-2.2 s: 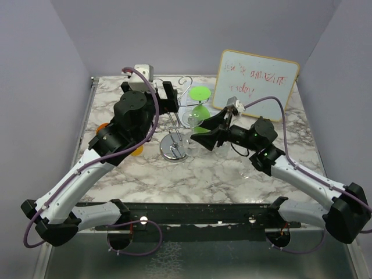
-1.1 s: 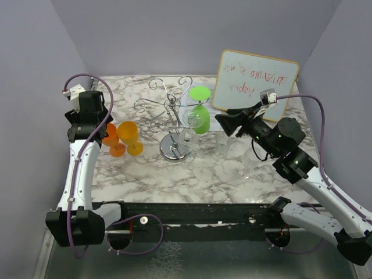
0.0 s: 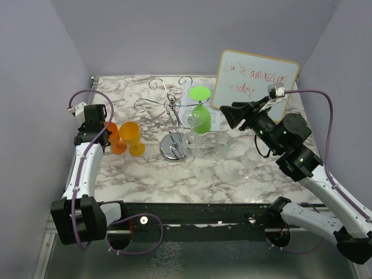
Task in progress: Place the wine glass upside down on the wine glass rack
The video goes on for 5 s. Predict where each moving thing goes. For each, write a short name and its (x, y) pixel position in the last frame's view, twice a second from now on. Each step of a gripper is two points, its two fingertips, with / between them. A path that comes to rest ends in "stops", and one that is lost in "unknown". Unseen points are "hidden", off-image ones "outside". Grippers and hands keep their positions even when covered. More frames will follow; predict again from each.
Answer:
orange plastic wine glass: (114, 137) (92, 96) (98, 37) (139, 41) (164, 45) (164, 44) (164, 44) (163, 45) (157, 49) (157, 49) (154, 51)
robot's left gripper: (99, 136)/(99, 136) (77, 99)/(77, 99) (77, 39)/(77, 39) (124, 40)/(124, 40) (142, 46)/(142, 46) (145, 47)/(145, 47) (144, 50)/(144, 50) (116, 72)/(127, 66) (108, 61)/(123, 59) (144, 47)/(153, 46) (148, 46)/(153, 45)
robot's right gripper: (222, 106)/(233, 102) (219, 85)/(233, 81) (192, 64)/(203, 62) (179, 46)/(183, 53) (183, 35)/(182, 45) (179, 30)/(178, 37) (177, 30)/(177, 30) (176, 29)/(176, 29) (165, 35)/(165, 35) (161, 38)/(161, 38) (153, 49)/(153, 48)

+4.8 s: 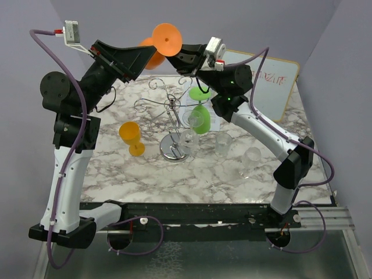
orange plastic wine glass: (156, 49) (149, 54) (140, 51) (123, 54) (122, 75) (131, 90) (143, 98) (148, 96) (155, 95) (154, 92) (147, 91)
robot's left gripper: (147, 46)/(153, 45) (151, 47)/(152, 47) (148, 48)/(148, 48) (127, 42)/(127, 42) (135, 69)/(135, 69) (144, 78)/(144, 78) (151, 86)/(151, 86) (151, 82)/(151, 82) (155, 80)/(155, 80) (153, 76)/(153, 76) (146, 74)/(146, 74)
robot's right gripper: (157, 44)/(158, 43) (150, 54)/(150, 53) (147, 68)/(154, 52) (155, 76)/(166, 54) (190, 84)/(201, 64) (203, 106)/(210, 91) (202, 108)/(208, 95) (202, 107)/(208, 95) stops

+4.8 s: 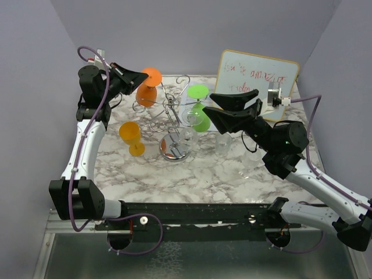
orange plastic wine glass: (148, 90) (145, 92) (149, 99) (152, 100) stops
yellow plastic wine glass: (132, 138) (132, 138) (132, 138) (132, 138) (132, 138) (132, 138) (124, 118) (111, 84) (115, 55) (166, 58) (203, 68)
robot's left gripper: (146, 74)/(146, 74) (145, 77)/(145, 77) (144, 83)/(145, 83) (135, 94)/(143, 87) (109, 106)/(125, 96) (113, 137)/(125, 130) (119, 134)/(119, 134) (101, 95)/(101, 95) (87, 52)/(87, 52) (147, 55)/(147, 55) (186, 62)/(186, 62)
robot's right gripper: (205, 106)/(211, 94) (205, 106)/(211, 94) (205, 107)/(211, 95) (205, 108)/(211, 97) (208, 109)/(215, 98) (208, 108)/(216, 98) (210, 107)/(218, 98) (210, 106)/(219, 98) (209, 103)/(217, 97) (213, 92)/(218, 93) (210, 85)/(210, 88)

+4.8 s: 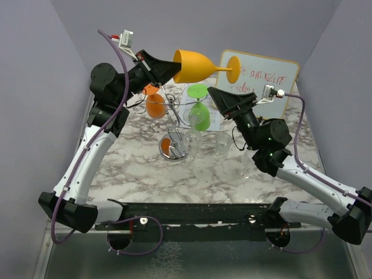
yellow plastic wine glass: (203, 67) (204, 68) (205, 69) (205, 70) (204, 73) (207, 73) (209, 67) (209, 58) (206, 55) (197, 59) (193, 59)
robot's left gripper: (182, 63)/(182, 63) (185, 63)/(185, 63) (184, 65)/(184, 65) (185, 67)/(185, 67) (181, 72)/(184, 74) (163, 74)/(172, 77) (152, 63)/(167, 69) (177, 44)/(185, 50) (180, 47)/(185, 55) (184, 53)/(187, 57) (190, 60)/(190, 60)
robot's right gripper: (209, 88)/(211, 90) (219, 79)/(215, 81) (225, 67)/(219, 70) (219, 64)/(217, 65) (218, 63)/(217, 64) (223, 62)/(222, 63) (229, 58)/(229, 58) (221, 54)/(223, 52) (209, 55)/(212, 53) (194, 62)/(197, 59) (191, 63)/(193, 60)

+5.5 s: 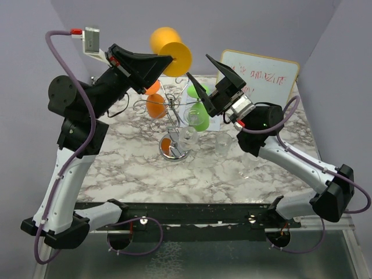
yellow plastic wine glass: (170, 50) (122, 78) (118, 110) (134, 123) (141, 123) (143, 122) (146, 117) (135, 113) (134, 118) (138, 124) (141, 127)
robot's left gripper: (170, 55)/(170, 55) (131, 77)/(131, 77) (131, 106)/(131, 106) (142, 115)/(142, 115) (141, 108)/(141, 108) (143, 107)/(143, 107) (145, 104)/(145, 104) (136, 100)/(136, 100) (134, 104)/(134, 104) (140, 111)/(140, 111) (138, 114)/(140, 110)
robot's right gripper: (188, 73)/(206, 56) (205, 89)/(221, 71) (224, 99)/(239, 85) (224, 108)/(237, 94) (226, 109)/(239, 96) (227, 109)/(239, 96) (226, 109)/(239, 96) (225, 110)/(237, 98) (223, 110)/(235, 98) stops

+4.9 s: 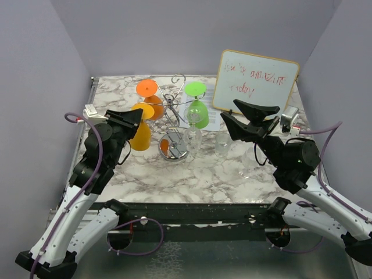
clear wine glass: (250, 161) (250, 161) (250, 161) (250, 161) (250, 161) (250, 161) (252, 153) (255, 137) (260, 106) (264, 69) (254, 63)
robot's left gripper: (139, 113)/(141, 109) (136, 120)/(139, 114) (126, 126)/(134, 116) (109, 123)/(130, 118) (116, 119)/(139, 116) (121, 114)/(145, 113) (127, 107)/(151, 110) (148, 98)/(167, 109) (179, 81)/(193, 83) (201, 71)/(208, 65) (222, 61)/(228, 53)
robot's right gripper: (223, 111)/(234, 99) (226, 105)/(237, 97) (241, 107)/(255, 109) (233, 131)/(245, 132) (243, 143)/(253, 146) (247, 150)/(254, 152) (245, 149)/(246, 150) (253, 136)/(254, 136) (272, 101)/(272, 101) (275, 81)/(275, 81) (270, 78)/(270, 78)

